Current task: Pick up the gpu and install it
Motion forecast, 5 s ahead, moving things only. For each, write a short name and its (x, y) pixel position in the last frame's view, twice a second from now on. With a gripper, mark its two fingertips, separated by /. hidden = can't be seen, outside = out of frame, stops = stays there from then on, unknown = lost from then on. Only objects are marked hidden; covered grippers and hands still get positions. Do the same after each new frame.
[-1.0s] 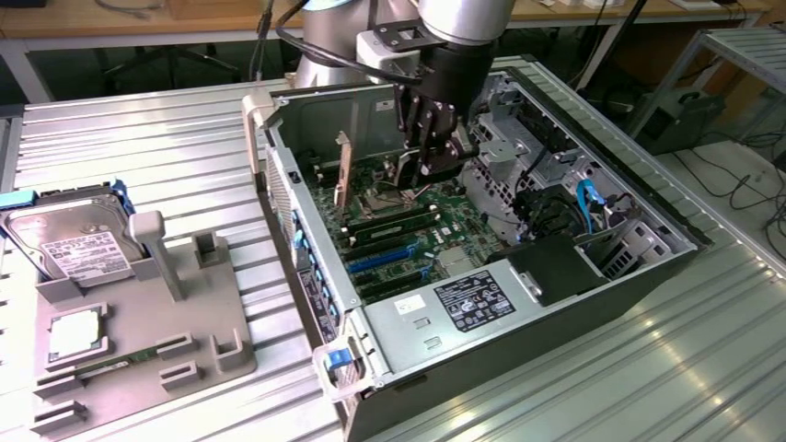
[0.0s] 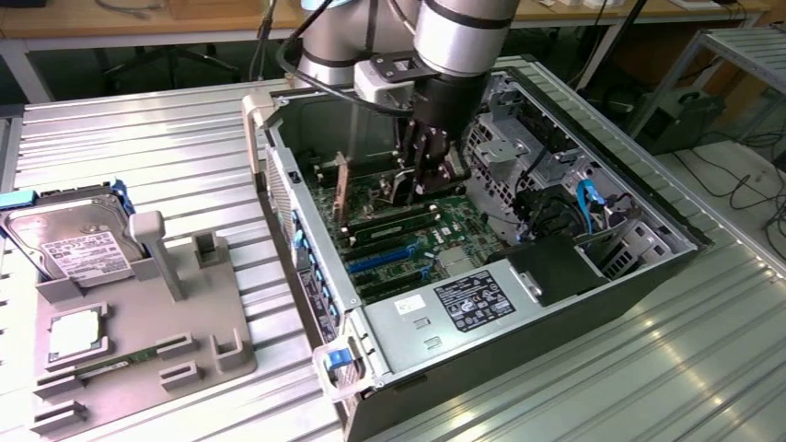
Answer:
graphics card with metal bracket: (387, 201) (382, 217) (378, 230) (379, 232) (380, 235) (378, 239) (376, 242) (374, 245) (373, 248) stops
gripper: (408, 189)/(415, 200) (398, 217)/(404, 228) (400, 217)/(406, 228) (401, 219)/(407, 230) (400, 224)/(406, 235) (399, 228)/(405, 239) (396, 231)/(402, 242) (394, 234)/(400, 245) (391, 237)/(397, 248) (388, 242)/(394, 253) (388, 243)/(393, 254)

